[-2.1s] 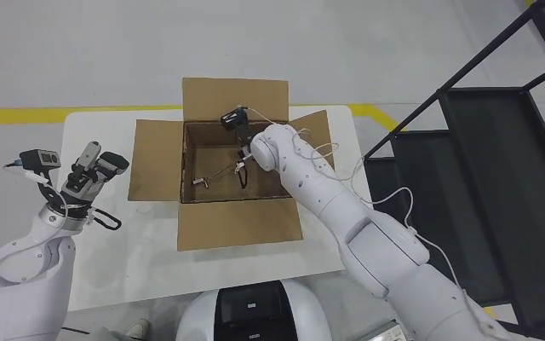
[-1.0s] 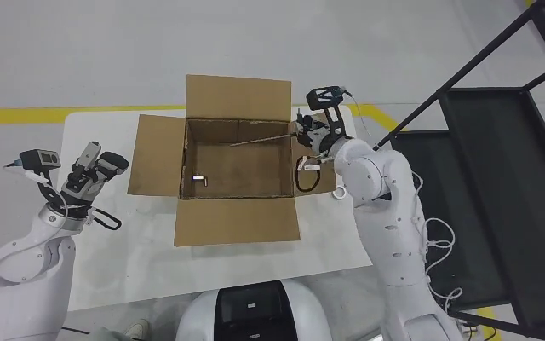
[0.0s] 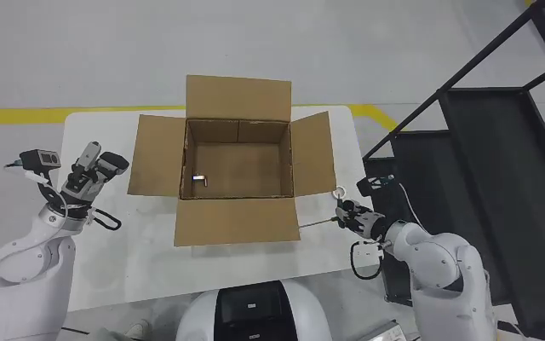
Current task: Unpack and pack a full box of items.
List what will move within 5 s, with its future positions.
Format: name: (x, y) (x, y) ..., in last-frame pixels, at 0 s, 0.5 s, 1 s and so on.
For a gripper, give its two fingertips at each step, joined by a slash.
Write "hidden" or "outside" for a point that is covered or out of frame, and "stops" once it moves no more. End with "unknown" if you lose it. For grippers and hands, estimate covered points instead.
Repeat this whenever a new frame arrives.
green T-handle wrench: (324, 222) (334, 212) (337, 211) (332, 209) (326, 206) (326, 207) (326, 207) hidden hidden hidden hidden
robot's right gripper: (337, 209)/(338, 208) (362, 204)/(363, 204) (359, 209)/(361, 209) (354, 208)/(356, 209) (342, 196)/(379, 203) (346, 146)/(396, 155) (252, 141)/(296, 126) (231, 174)/(271, 153) (230, 179)/(269, 158) stops

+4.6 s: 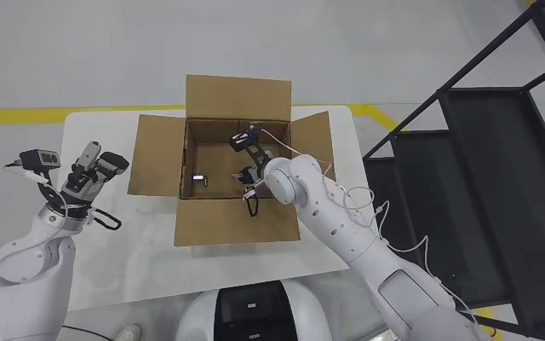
robot's right gripper: (230, 179)/(269, 158) (230, 179)/(269, 158) (230, 179)/(269, 158) (230, 179)/(269, 158) (230, 179)/(269, 158) (230, 179)/(269, 158) (230, 179)/(269, 158) (230, 179)/(269, 158) (228, 182)/(266, 158) (201, 194)/(234, 168) (195, 191)/(228, 165)

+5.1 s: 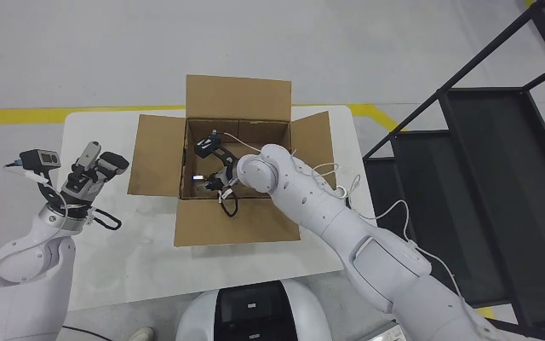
robot's left gripper: (122, 153)/(94, 145) (122, 153)/(94, 145) (122, 153)/(94, 145) (122, 153)/(94, 145) (122, 153)/(94, 145) (122, 153)/(94, 145) (122, 153)/(94, 145) (122, 153)/(93, 145) (93, 153)/(64, 144) (93, 153)/(64, 144) (95, 155)/(68, 146)
robot's right gripper: (195, 191)/(228, 165) (188, 199)/(217, 168) (190, 195)/(208, 170) (189, 197)/(209, 168) (191, 196)/(208, 170) (197, 187)/(202, 180) (199, 173)/(199, 173) (186, 168)/(207, 145) (196, 172)/(223, 140) (198, 170)/(227, 139) (202, 171)/(225, 139)

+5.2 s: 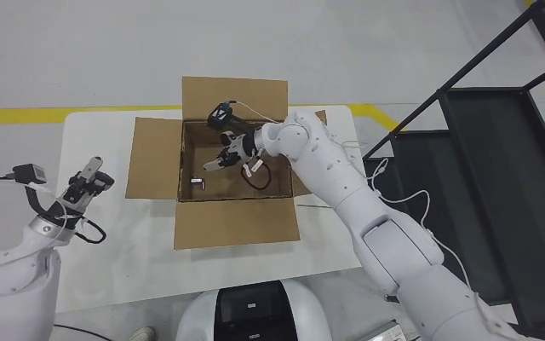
open cardboard box: (235, 162) (235, 162) (235, 162) (224, 171) (215, 179) (213, 180) (218, 178) (227, 176) stops
small L-shaped metal fitting: (198, 182) (198, 182) (198, 182) (190, 194) (181, 201) (179, 202) (183, 201) (192, 196) stops
robot's left gripper: (107, 170)/(97, 159) (135, 187)/(120, 177) (138, 182)/(136, 180) (129, 203)/(129, 203) (111, 218)/(111, 218) (110, 200)/(89, 192) (109, 183)/(94, 170) (120, 174)/(108, 162) (79, 168)/(57, 155) (76, 164)/(53, 152) (83, 163)/(61, 150)
robot's right gripper: (205, 171)/(226, 141) (204, 166)/(226, 137) (204, 166)/(226, 137) (204, 166)/(226, 137) (204, 166)/(226, 137) (204, 166)/(226, 137) (204, 166)/(226, 137) (204, 166)/(226, 137) (202, 199)/(215, 164) (196, 214)/(199, 172) (193, 216)/(193, 171)

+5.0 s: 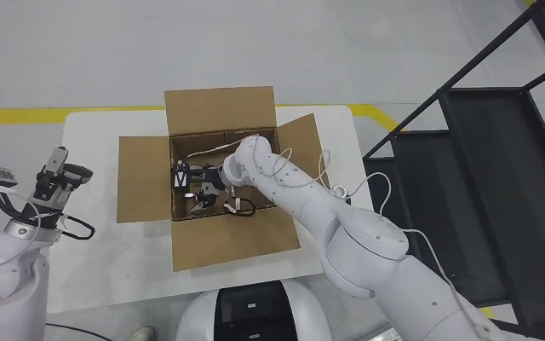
open cardboard box: (227, 176) (227, 176) (227, 176) (227, 176) (227, 176) (227, 176) (227, 176) (227, 176) (231, 175) (236, 175) (241, 174)
small L-shaped metal fitting: (192, 196) (192, 196) (192, 196) (192, 196) (192, 196) (192, 196) (192, 196) (192, 196) (195, 196) (199, 195) (204, 195)
robot's left gripper: (83, 163)/(61, 150) (85, 161)/(63, 149) (85, 161)/(63, 149) (85, 161)/(63, 149) (85, 161)/(63, 149) (85, 161)/(63, 149) (85, 161)/(63, 149) (85, 161)/(63, 149) (88, 162)/(67, 148) (125, 159)/(128, 143) (123, 155)/(123, 139)
robot's right gripper: (193, 216)/(193, 171) (192, 216)/(193, 171) (198, 216)/(196, 171) (194, 218)/(194, 176) (191, 211)/(192, 184) (191, 197)/(191, 195) (185, 197)/(186, 187) (195, 218)/(191, 173) (189, 218)/(186, 172) (194, 202)/(192, 156) (210, 207)/(207, 163)

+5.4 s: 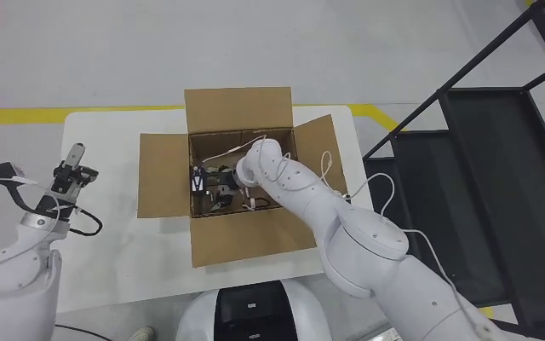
small L-shaped metal fitting: (208, 194) (208, 194) (208, 194) (212, 185) (215, 177) (220, 180) (225, 183) (225, 184) (216, 182) stops
robot's left gripper: (89, 163)/(80, 146) (81, 166)/(66, 149) (79, 168)/(61, 153) (79, 168)/(61, 153) (79, 168)/(61, 153) (79, 168)/(61, 153) (79, 168)/(61, 153) (79, 168)/(61, 153) (79, 168)/(61, 153) (113, 187)/(116, 175) (143, 196)/(140, 184)
robot's right gripper: (212, 215)/(210, 172) (209, 211)/(209, 178) (206, 198)/(207, 192) (211, 185)/(211, 184) (217, 177)/(217, 177) (217, 176)/(217, 175) (223, 181)/(223, 180) (225, 182)/(225, 181) (219, 184)/(219, 183) stops

